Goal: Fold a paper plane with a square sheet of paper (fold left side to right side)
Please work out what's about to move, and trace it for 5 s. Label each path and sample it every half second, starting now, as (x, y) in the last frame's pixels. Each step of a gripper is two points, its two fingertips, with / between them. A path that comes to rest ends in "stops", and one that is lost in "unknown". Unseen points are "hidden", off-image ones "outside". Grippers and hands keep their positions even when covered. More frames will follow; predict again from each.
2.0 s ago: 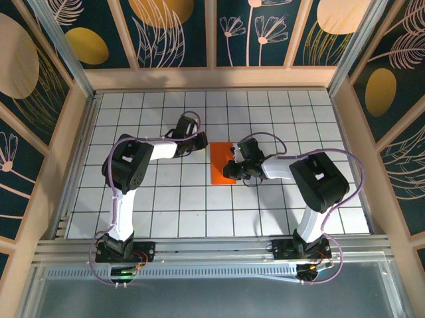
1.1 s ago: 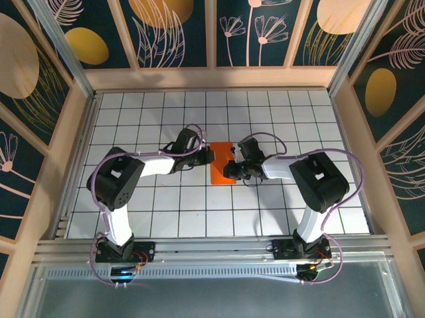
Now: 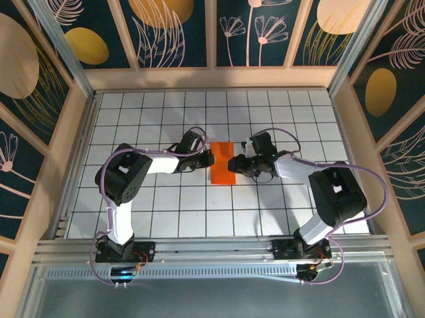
robot's left gripper: (213, 161)/(213, 161) (213, 161)/(213, 161) (213, 161)/(213, 161) (212, 161)/(213, 161) (212, 161)/(213, 161) (212, 162)/(212, 162) (208, 158)/(210, 157) (222, 177)/(231, 182) (225, 178)/(238, 186) (229, 179)/(229, 179) (226, 171)/(226, 172)
robot's right gripper: (228, 169)/(234, 171) (230, 178)/(239, 181) (227, 177)/(235, 180) (227, 176)/(235, 180) (227, 170)/(233, 173) (227, 161)/(231, 163) (230, 164)/(230, 164) (230, 163)/(230, 163) (230, 164)/(230, 164) (231, 163)/(231, 164) (240, 154)/(245, 155)

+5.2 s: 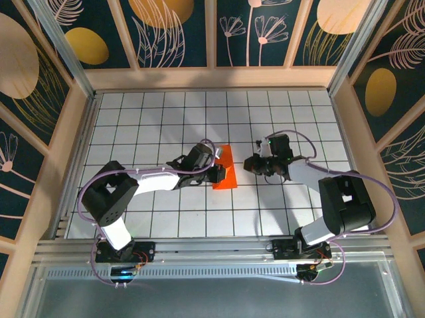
robot's left gripper: (225, 173)/(225, 173) (222, 175)/(223, 175) (219, 175)/(219, 175) (214, 175)/(214, 175) (213, 171)/(213, 171) stops
robot's right gripper: (243, 167)/(243, 167) (234, 183)/(234, 183) (234, 184)/(234, 184) (234, 184)/(234, 184) (234, 184)/(234, 184) (233, 184)/(234, 184) (233, 184)/(234, 184) (233, 184)/(233, 184) (234, 182)/(234, 182) (224, 174)/(225, 174) (217, 172)/(217, 172)

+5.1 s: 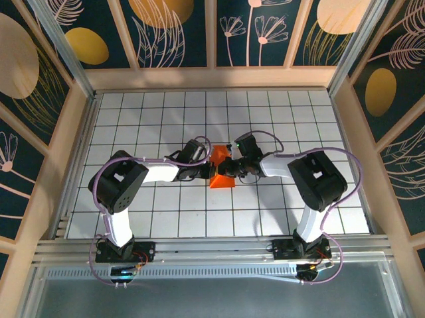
robot's left gripper: (213, 171)/(213, 171) (214, 171)/(214, 171) (214, 171)/(214, 171) (209, 162)/(215, 162) (213, 179)/(213, 179) (215, 181)/(215, 181) (215, 183)/(215, 183) stops

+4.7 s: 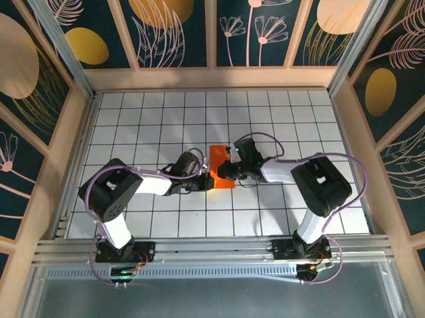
orange paper sheet: (222, 167) (222, 167) (222, 166) (230, 159) (234, 155) (233, 157) stops
robot's left gripper: (214, 184)/(214, 184) (213, 184)/(213, 184) (213, 184)/(213, 184) (213, 184)/(213, 184) (213, 183)/(213, 183) (226, 172)/(227, 172) (228, 168)/(228, 168) stops
robot's right gripper: (217, 174)/(217, 174) (219, 177)/(219, 177) (223, 173)/(223, 173) (238, 158)/(239, 158) (239, 161)/(239, 161) (237, 162)/(237, 162) (236, 162)/(236, 162) (236, 162)/(236, 163) (234, 162)/(234, 162) (229, 162)/(230, 162) (235, 160)/(235, 160)

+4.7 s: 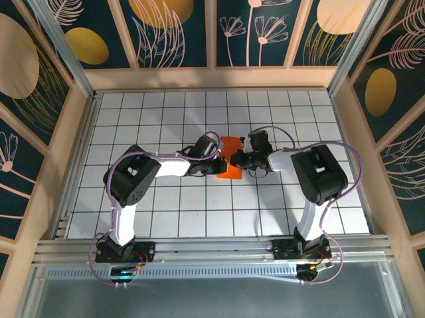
robot's right gripper: (230, 162)/(230, 162) (238, 159)/(238, 159) (247, 151)/(247, 151) (238, 157)/(239, 157) (231, 162)/(231, 162) (239, 157)/(239, 157) (244, 151)/(244, 152) (235, 158)/(235, 158) stops

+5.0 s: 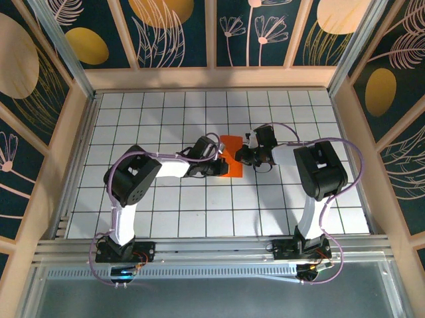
robot's left gripper: (227, 170)/(227, 170) (219, 177)/(219, 177) (208, 171)/(214, 170) (219, 155)/(225, 154) (219, 156)/(224, 156) (216, 156)/(222, 156) (219, 160)/(220, 160) (217, 157)/(217, 157) (216, 157)/(217, 157) (215, 162)/(215, 162) (208, 162)/(213, 160)
robot's right gripper: (235, 159)/(236, 159) (235, 159)/(235, 159) (233, 155)/(241, 158) (240, 157)/(254, 162) (240, 159)/(253, 163) (240, 160)/(252, 164) (237, 161)/(249, 165) (228, 155)/(237, 160) (223, 153)/(230, 158) (224, 155)/(229, 158) (226, 157)/(227, 157)

